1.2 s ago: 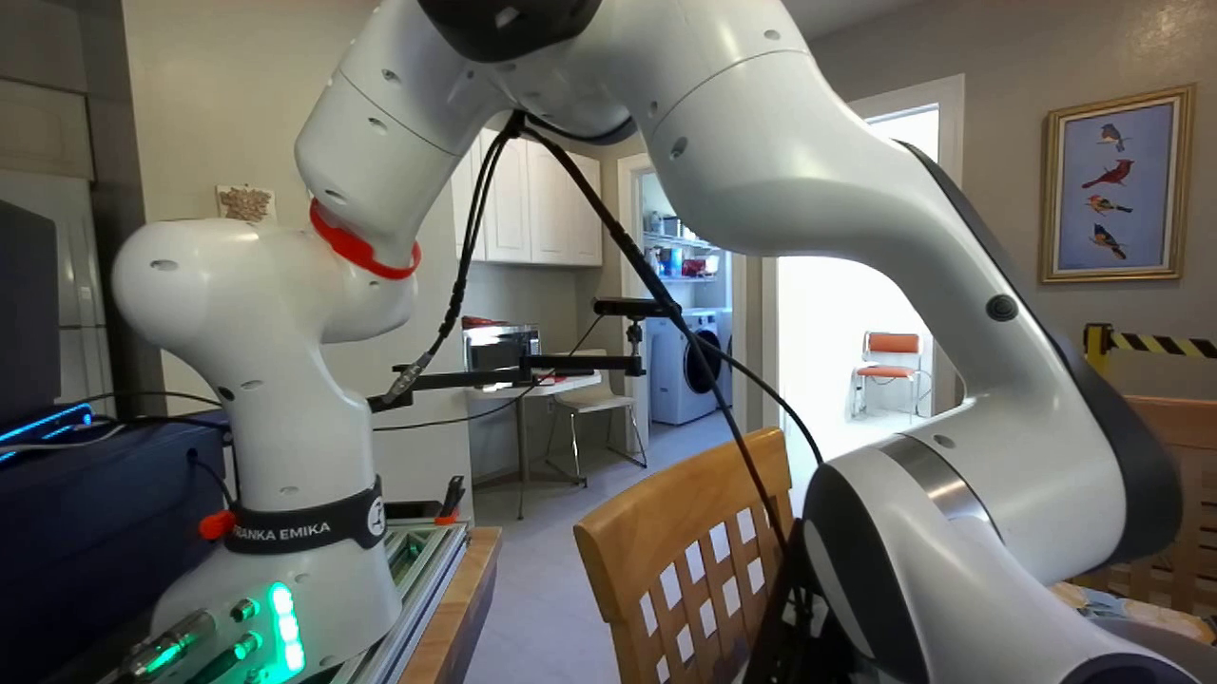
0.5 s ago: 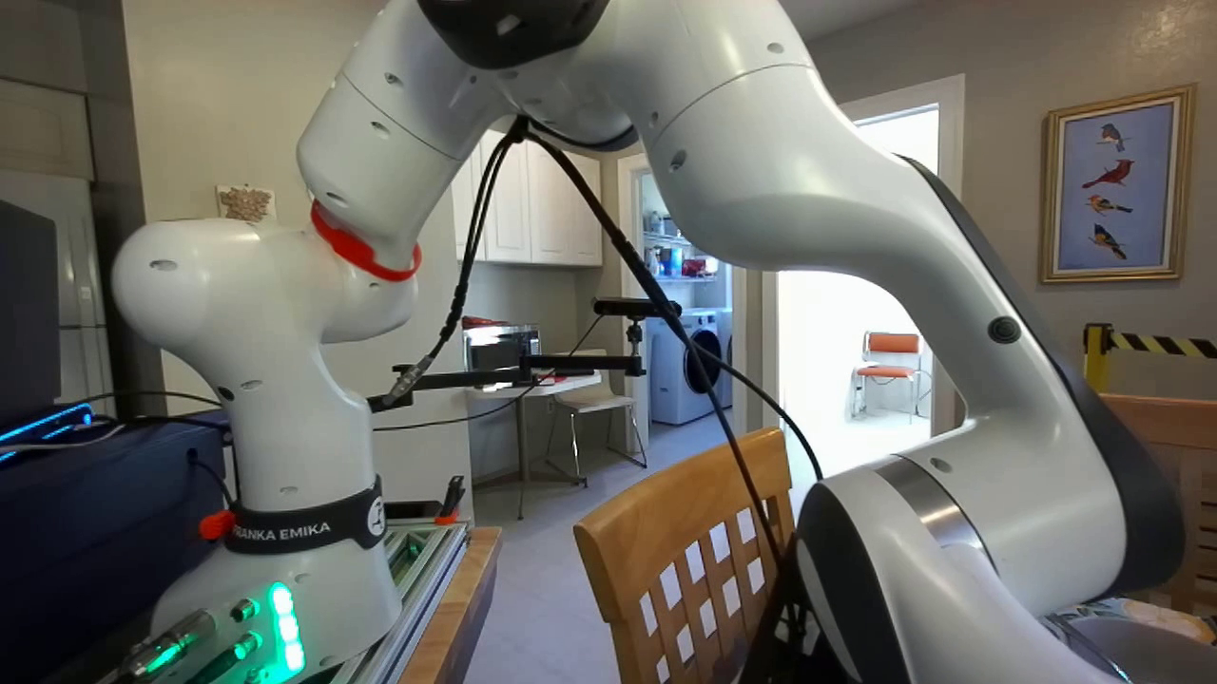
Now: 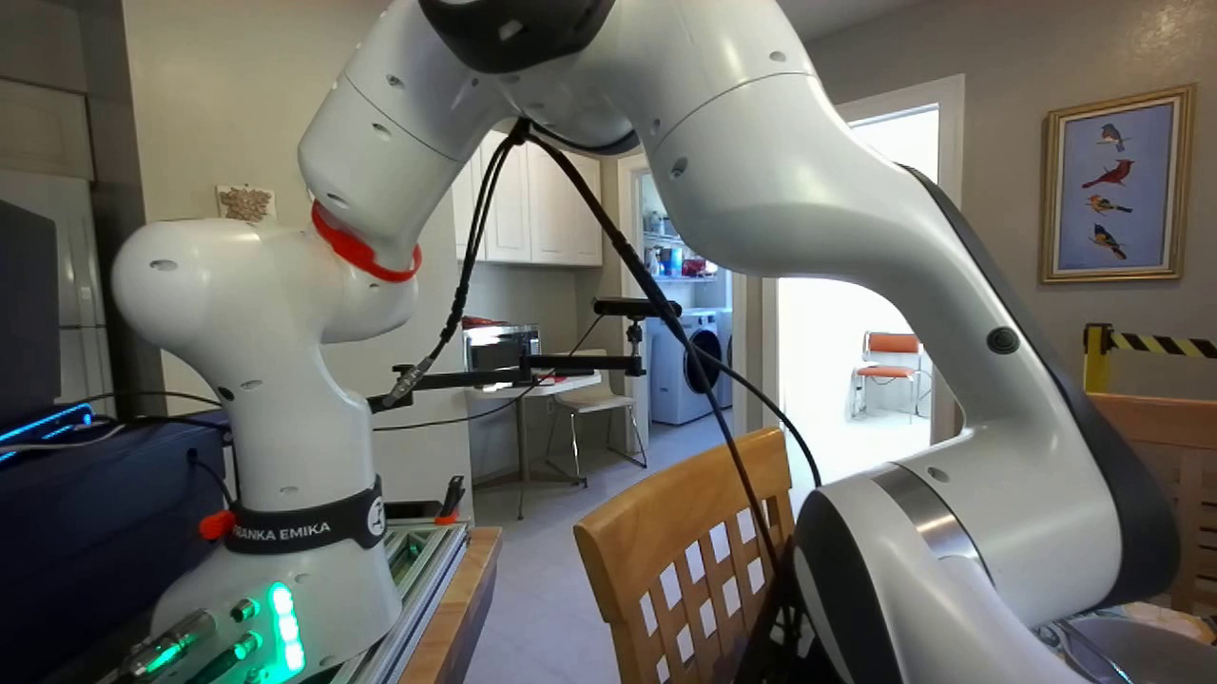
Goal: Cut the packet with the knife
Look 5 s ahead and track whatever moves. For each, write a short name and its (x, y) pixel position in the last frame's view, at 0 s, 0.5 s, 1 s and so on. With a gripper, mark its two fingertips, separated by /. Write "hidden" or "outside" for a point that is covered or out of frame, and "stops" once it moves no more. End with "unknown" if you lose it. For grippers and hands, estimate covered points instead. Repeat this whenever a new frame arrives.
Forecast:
silver knife: hidden hidden hidden hidden hidden (879, 661) (887, 593) (893, 559) (922, 564) (977, 612) hidden
gripper: (826, 648)/(830, 636) (821, 643)/(825, 631) (822, 648)/(826, 635) (836, 651)/(840, 638) (843, 657)/(846, 643) (830, 637)/(831, 623) (834, 558)/(834, 545) (851, 539)/(855, 525) (878, 547)/(884, 534) (935, 585)/(942, 571) (980, 653)/(989, 639)

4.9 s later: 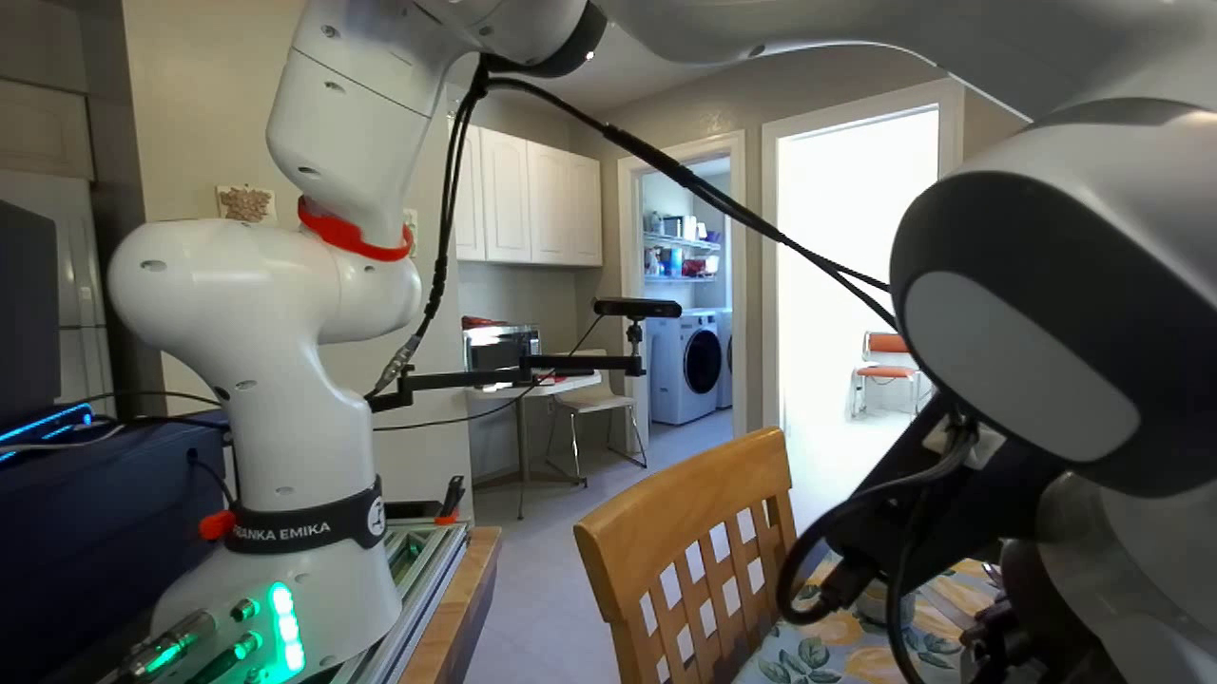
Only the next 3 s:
gripper: (976, 645)/(985, 631) outside/(1005, 682) outside outside outside/(1043, 603) (945, 599)/(953, 519) (977, 513)/(952, 458)

